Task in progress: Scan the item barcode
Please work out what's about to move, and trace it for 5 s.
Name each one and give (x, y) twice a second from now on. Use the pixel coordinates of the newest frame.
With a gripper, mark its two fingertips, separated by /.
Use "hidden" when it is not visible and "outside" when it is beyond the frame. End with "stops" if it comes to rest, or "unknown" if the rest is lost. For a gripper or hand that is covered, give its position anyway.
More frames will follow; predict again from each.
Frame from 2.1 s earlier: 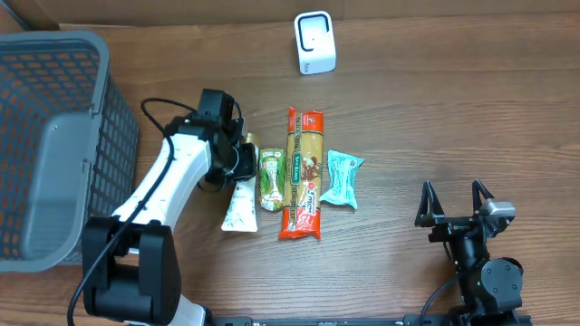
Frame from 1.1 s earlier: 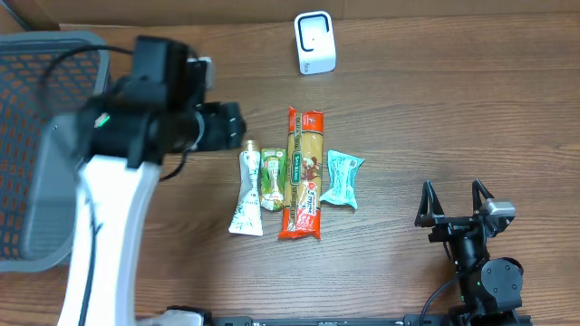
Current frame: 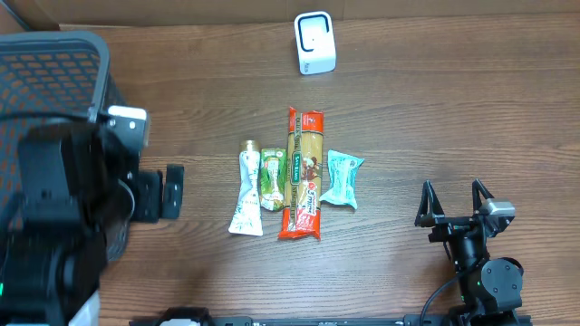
robot's left gripper: (108, 164)/(176, 171) (120, 153)/(172, 145) (126, 174)/(180, 166) (119, 182)/(176, 174) (120, 178)/(175, 169) stops
robot's right gripper: (426, 183)/(472, 182) (426, 183)/(472, 182) (426, 183)/(472, 182) (426, 183)/(472, 182) (426, 183)/(472, 182) (426, 183)/(472, 182) (426, 183)/(472, 182) (426, 183)/(472, 182) (426, 183)/(472, 182) (426, 183)/(472, 181) (405, 193)/(446, 181)

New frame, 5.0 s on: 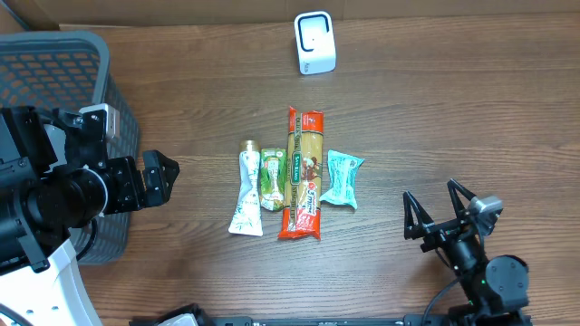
teal wipes packet: (342, 179) (342, 179) (342, 179) (342, 179) (342, 179) (342, 179) (342, 179) (342, 180) (349, 182) (364, 175) (369, 177)
robot's right gripper: (405, 193)/(446, 181) (397, 175)/(437, 163) (371, 152)/(408, 154) (363, 156)/(399, 162) (362, 161)/(397, 169) (359, 159)/(386, 167) (343, 169)/(368, 175) (343, 180)/(357, 183) (363, 185)/(363, 185) (369, 172)/(380, 167) (362, 157)/(376, 157)

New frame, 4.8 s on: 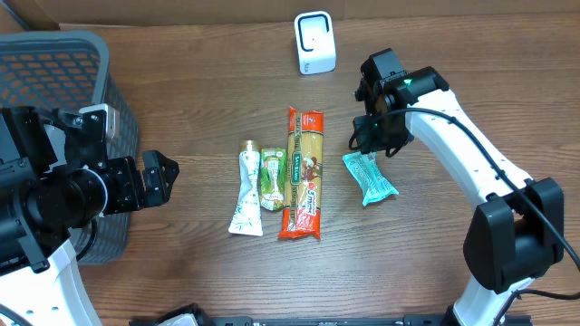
teal wipes packet: (369, 177) (369, 177) (368, 177) (370, 178) (384, 184) (390, 188) (387, 187) (394, 179) (401, 173) stops
robot's right gripper: (360, 147)/(377, 144) (368, 171)/(375, 171) (366, 170)/(372, 169) (352, 177)/(372, 174) (348, 186)/(387, 179) (361, 163)/(404, 179) (368, 210)/(400, 225) (391, 199)/(423, 211) (404, 167)/(439, 184) (416, 154)/(452, 175) (410, 173)/(445, 193)

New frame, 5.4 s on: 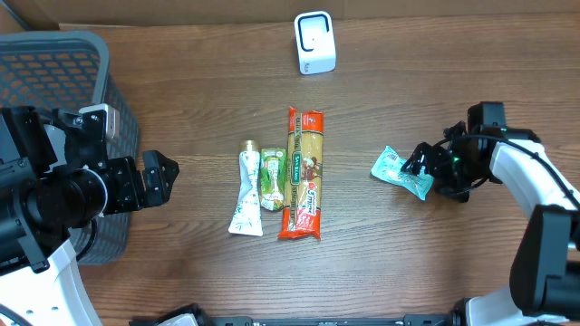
teal wipes packet: (402, 172) (396, 173) (390, 174) (383, 176) (392, 153) (392, 154) (397, 146) (398, 144) (400, 142) (410, 129) (423, 114)
robot's right gripper: (401, 173)/(432, 191) (399, 165)/(420, 177) (400, 175)/(401, 175) (398, 177)/(398, 177) (409, 152)/(409, 152) (410, 152)/(410, 152) (414, 142)/(414, 142) (417, 141)/(417, 141) (417, 142)/(417, 142) (423, 135)/(423, 135) (455, 105)/(455, 105)

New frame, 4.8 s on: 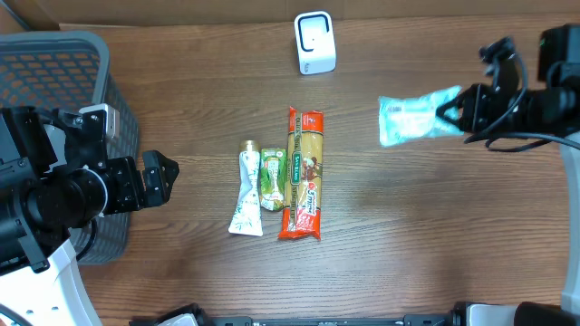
teal wipes packet: (420, 117) (428, 109) (400, 81) hidden hidden (324, 14) (324, 14) (374, 27) (431, 82) (466, 134) (475, 147)
robot's right gripper: (442, 112)/(442, 112) (450, 107)/(450, 107) (421, 76)/(421, 76) (352, 8)/(352, 8) outside (327, 5)/(327, 5) (325, 9)/(325, 9) (364, 3)/(364, 3) (453, 93)/(454, 93) (490, 134)/(492, 137) (475, 131)/(499, 159)

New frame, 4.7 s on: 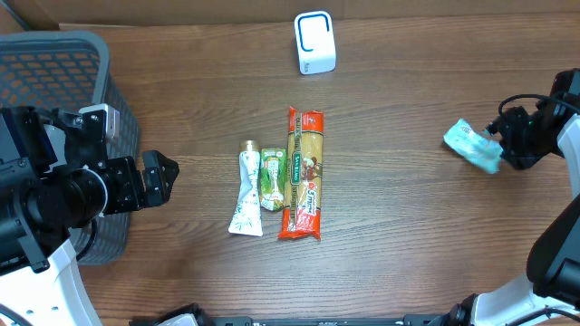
spaghetti pack with orange ends: (303, 174) (303, 174) (303, 174) (303, 174) (300, 174) (336, 172) (406, 168) (394, 180) (386, 181) stops
robot's right gripper: (483, 132)/(500, 154) (456, 114)/(484, 140) (350, 148)/(380, 154) (305, 166)/(335, 168) (303, 169)/(316, 172) (322, 174)/(324, 174) (409, 166)/(411, 166) (356, 185)/(384, 179) (315, 190)/(353, 182) (383, 154)/(421, 160) (378, 180)/(396, 183)

